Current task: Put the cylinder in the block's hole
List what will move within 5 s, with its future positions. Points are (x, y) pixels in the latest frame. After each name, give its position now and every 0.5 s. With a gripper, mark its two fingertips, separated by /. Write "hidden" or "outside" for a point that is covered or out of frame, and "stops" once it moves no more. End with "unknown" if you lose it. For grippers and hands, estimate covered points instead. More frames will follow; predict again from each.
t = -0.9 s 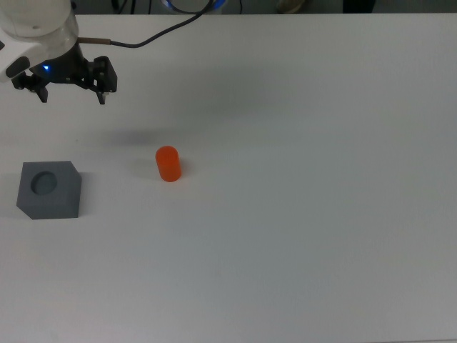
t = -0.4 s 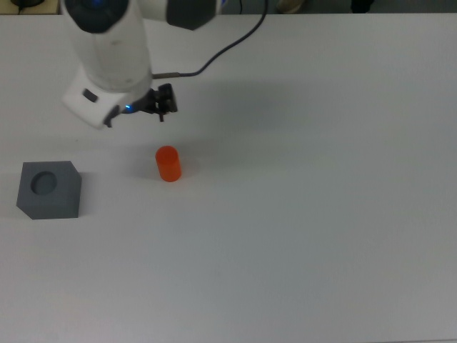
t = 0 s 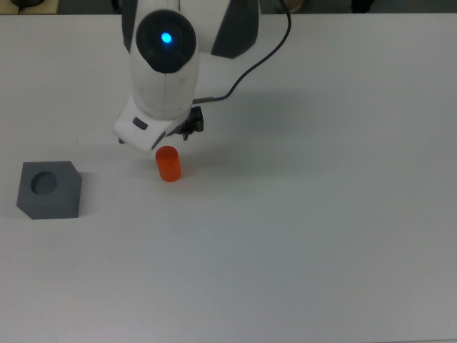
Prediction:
orange cylinder: (169, 164) (169, 164) (166, 165) (103, 154) (42, 155) (21, 163) (31, 165) (39, 168) (38, 175) stops
gripper: (139, 142)/(183, 136) (143, 161)/(184, 153) (156, 162)/(178, 158) (117, 154)/(144, 153) (12, 139)/(40, 146) (10, 151)/(37, 158) (20, 154)/(46, 160) (29, 155)/(55, 161) (14, 150)/(61, 160) (17, 112)/(69, 122) (61, 100)/(113, 105)

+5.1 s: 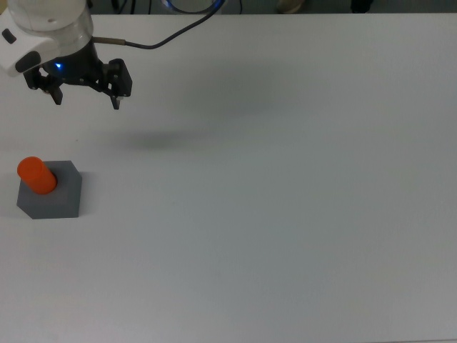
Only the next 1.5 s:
gripper: (63, 101)/(115, 105) (84, 106)/(136, 108) (92, 104)/(144, 105) (93, 104)/(144, 105)

